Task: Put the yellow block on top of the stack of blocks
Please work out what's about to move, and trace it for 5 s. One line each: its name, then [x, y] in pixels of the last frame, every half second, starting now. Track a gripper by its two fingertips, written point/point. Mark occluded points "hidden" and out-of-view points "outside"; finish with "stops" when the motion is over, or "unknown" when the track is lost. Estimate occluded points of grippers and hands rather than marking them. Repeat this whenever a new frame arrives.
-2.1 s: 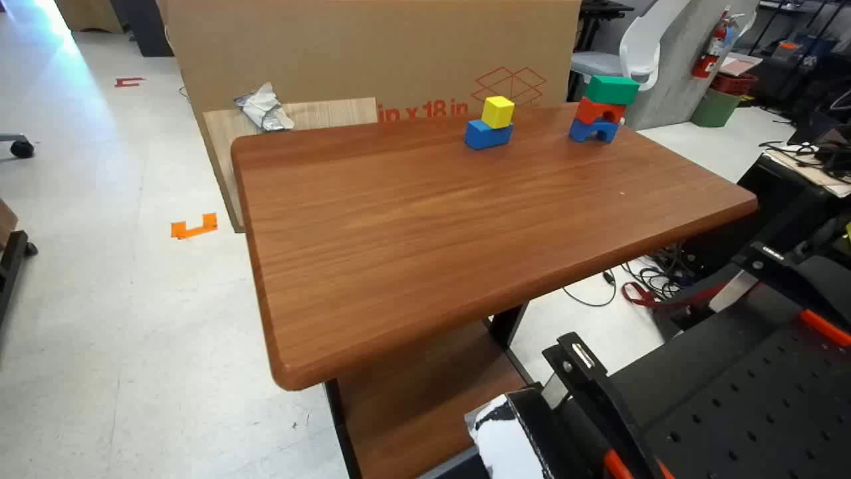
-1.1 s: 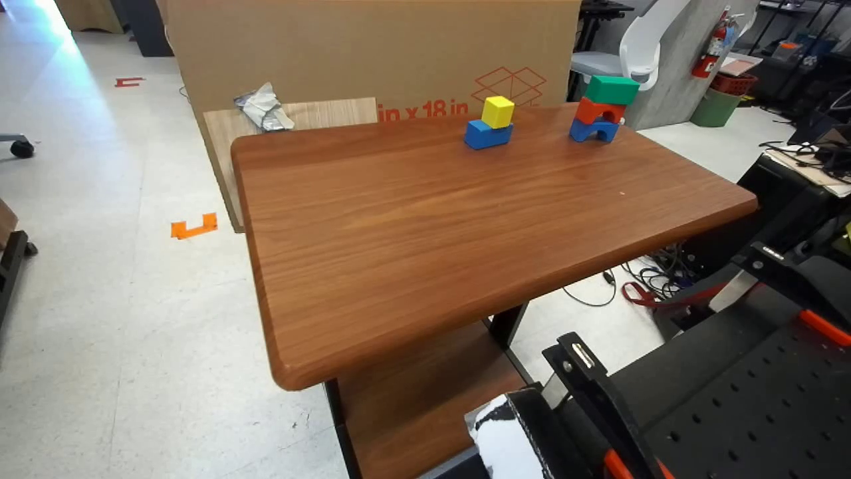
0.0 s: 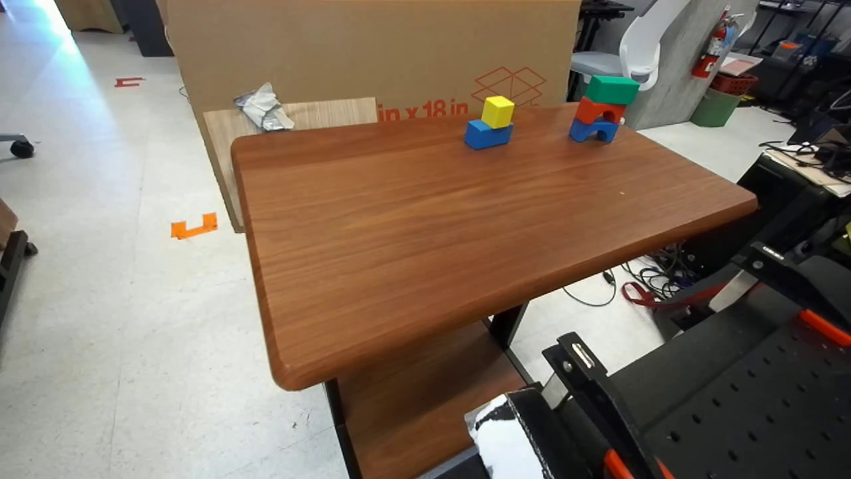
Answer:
yellow block: [497, 112] [497, 112] [497, 112] [497, 112] [497, 112] [497, 112] [497, 112] [497, 112] [497, 112] [500, 106] [506, 88]
black robot gripper: outside [580, 0]/[686, 16] [536, 31]/[630, 39] [512, 54]/[596, 58] [493, 76]/[566, 76] [480, 88]/[549, 87] [470, 98]/[535, 95] [471, 106]/[531, 102] [477, 114]/[531, 108] [485, 112]/[530, 106] [496, 94]/[529, 90]

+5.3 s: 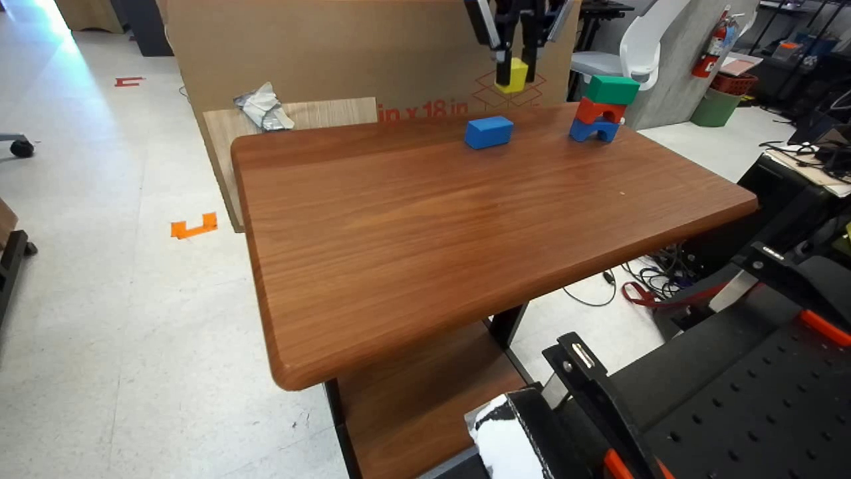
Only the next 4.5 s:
yellow block: [511, 76] [554, 33] [589, 32] [627, 28] [647, 35] [644, 48] [630, 61] [621, 66] stops
black robot gripper: [503, 82]/[528, 80] [544, 40]/[574, 40] [578, 35]/[607, 38] [615, 32]/[643, 35] [635, 40]/[662, 43] [633, 51]/[659, 55] [619, 64]/[644, 66] [610, 63]/[642, 67] [597, 42]/[660, 51] outside

